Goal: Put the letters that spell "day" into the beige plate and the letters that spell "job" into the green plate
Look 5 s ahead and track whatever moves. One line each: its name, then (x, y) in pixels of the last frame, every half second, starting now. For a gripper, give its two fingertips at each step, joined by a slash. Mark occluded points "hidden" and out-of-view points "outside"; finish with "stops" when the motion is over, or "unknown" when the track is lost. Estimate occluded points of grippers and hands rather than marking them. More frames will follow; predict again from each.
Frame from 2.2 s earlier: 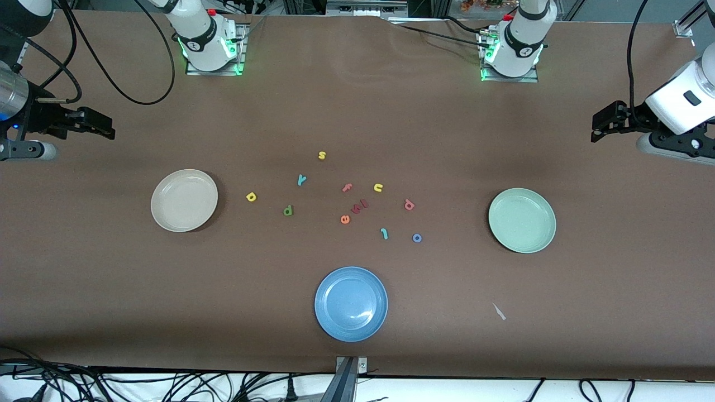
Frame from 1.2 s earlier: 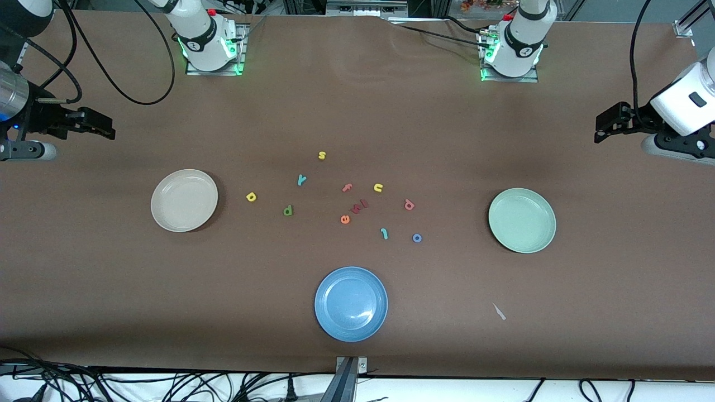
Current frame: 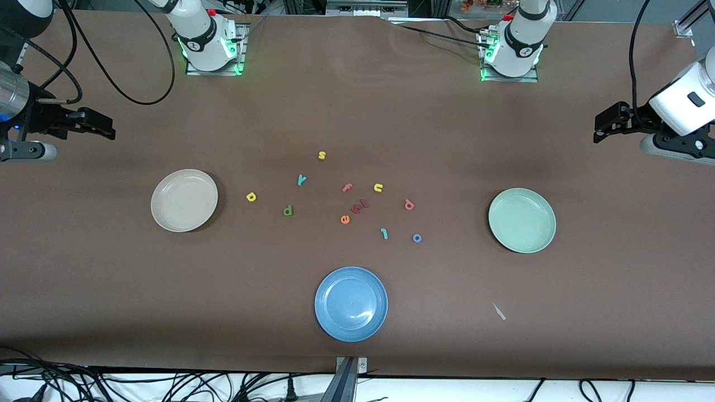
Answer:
robot's left gripper: (595, 139)/(641, 148) (595, 139)/(641, 148) (595, 139)/(641, 148) (595, 139)/(641, 148) (594, 139)/(640, 148) (592, 139)/(638, 148) (592, 139)/(638, 148) (592, 139)/(638, 148) (588, 139)/(634, 148) (576, 139)/(619, 149) (556, 138)/(596, 149)

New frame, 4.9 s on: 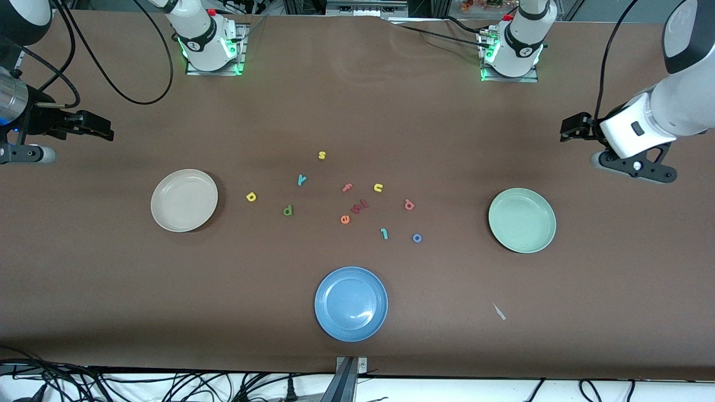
robot's left gripper: (561, 138)/(602, 149) (508, 157)/(545, 162) (431, 194)/(463, 187) (403, 206)/(431, 194) (398, 211)/(422, 200) (398, 207)/(411, 198) (398, 210)/(410, 202) (401, 209)/(407, 205) (415, 209)/(421, 205) (478, 212)/(486, 208) (528, 212)/(536, 209)
robot's right gripper: (68, 136)/(111, 137) (77, 139)/(119, 140) (113, 143)/(153, 146) (158, 154)/(195, 160) (213, 159)/(246, 168) (266, 173)/(293, 184) (281, 176)/(305, 190) (289, 173)/(312, 186) (292, 174)/(311, 186) (295, 175)/(310, 184) (297, 177)/(308, 182)

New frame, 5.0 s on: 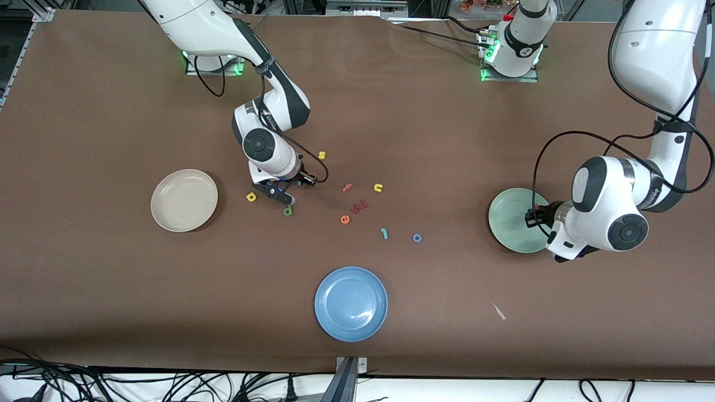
robot's left gripper: (528, 212)/(536, 209) (519, 207)/(527, 204) (513, 208)/(525, 204) (512, 209)/(541, 200) (492, 213)/(526, 207) (445, 232)/(477, 231) (414, 236)/(443, 236) (405, 230)/(427, 232) (409, 235)/(430, 237) (409, 236)/(428, 238) (415, 238)/(423, 239)
robot's right gripper: (298, 177)/(308, 182) (299, 178)/(307, 181) (300, 178)/(306, 181) (297, 179)/(303, 182) (249, 182)/(257, 185) (196, 188)/(204, 189) (178, 188)/(194, 189) (175, 187)/(205, 187) (198, 190)/(227, 193) (221, 197)/(249, 204) (232, 194)/(258, 202)

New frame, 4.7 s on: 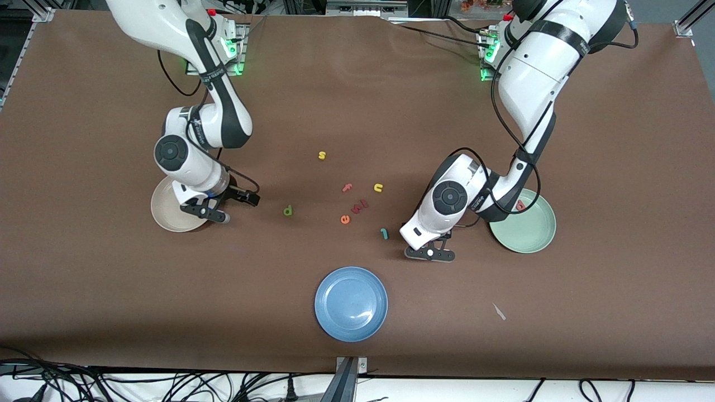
yellow letter a: hidden hidden (251, 197) (251, 197) (251, 197) hidden hidden hidden hidden (178, 202) hidden
robot's left gripper: (413, 237)/(425, 239) (418, 238)/(426, 239) (454, 228)/(462, 229) (500, 211)/(509, 214) (509, 204)/(518, 206) (500, 206)/(508, 208) (495, 207)/(509, 211) (494, 201)/(524, 210) (477, 201)/(508, 207) (437, 211)/(469, 210) (397, 223)/(427, 223)
robot's right gripper: (227, 196)/(253, 204) (232, 194)/(258, 202) (238, 192)/(262, 200) (241, 193)/(262, 201) (244, 196)/(258, 200) (245, 197)/(256, 200) (247, 198)/(255, 201) (236, 199)/(245, 201) (194, 198)/(204, 198) (165, 197)/(185, 197) (194, 194)/(222, 196)

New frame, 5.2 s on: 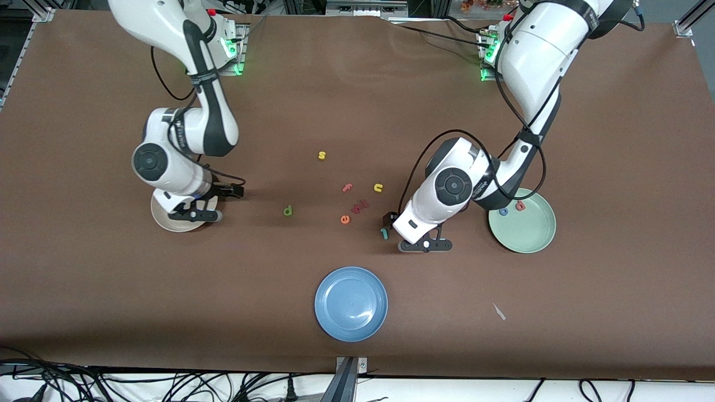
robot's left gripper: (390, 226)/(420, 226) (378, 229)/(406, 226) (375, 233)/(395, 231) (377, 232)/(390, 230) (381, 231)/(385, 231) (396, 235)/(400, 235) (445, 235)/(450, 234) (500, 217)/(504, 217) (528, 215)/(532, 215) (519, 219)/(523, 219) (512, 221)/(517, 221)
robot's right gripper: (208, 195)/(237, 196) (238, 198)/(268, 199) (266, 208)/(296, 208) (268, 212)/(297, 211) (273, 211)/(300, 210) (276, 213)/(296, 211) (278, 213)/(293, 212) (281, 213)/(292, 212) (284, 213)/(292, 213) (282, 212)/(291, 212) (224, 203)/(232, 201)

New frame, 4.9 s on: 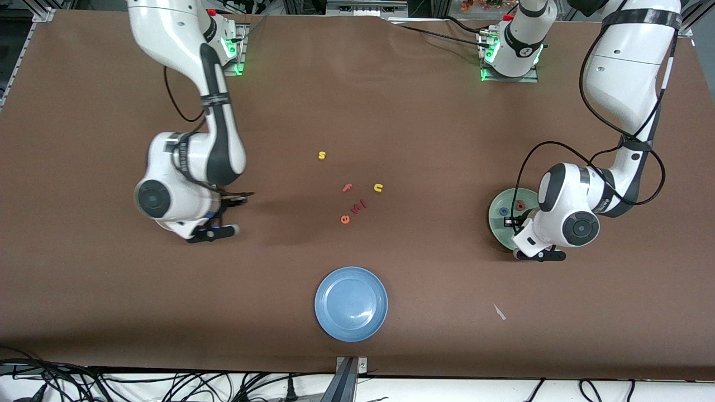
robot's left gripper: (513, 221)/(516, 221) (507, 220)/(531, 220) (513, 206)/(548, 210) (550, 188)/(592, 195) (578, 177)/(621, 184) (590, 155)/(635, 160) (581, 139)/(626, 143) stops
robot's right gripper: (231, 204)/(240, 202) (189, 193)/(198, 192) (173, 195)/(201, 192) (173, 198)/(203, 194) (179, 194)/(210, 197) (149, 192)/(183, 196) (99, 153)/(140, 154) (58, 126)/(102, 127) (55, 135)/(99, 136) (55, 145)/(99, 145) (60, 148)/(103, 147)

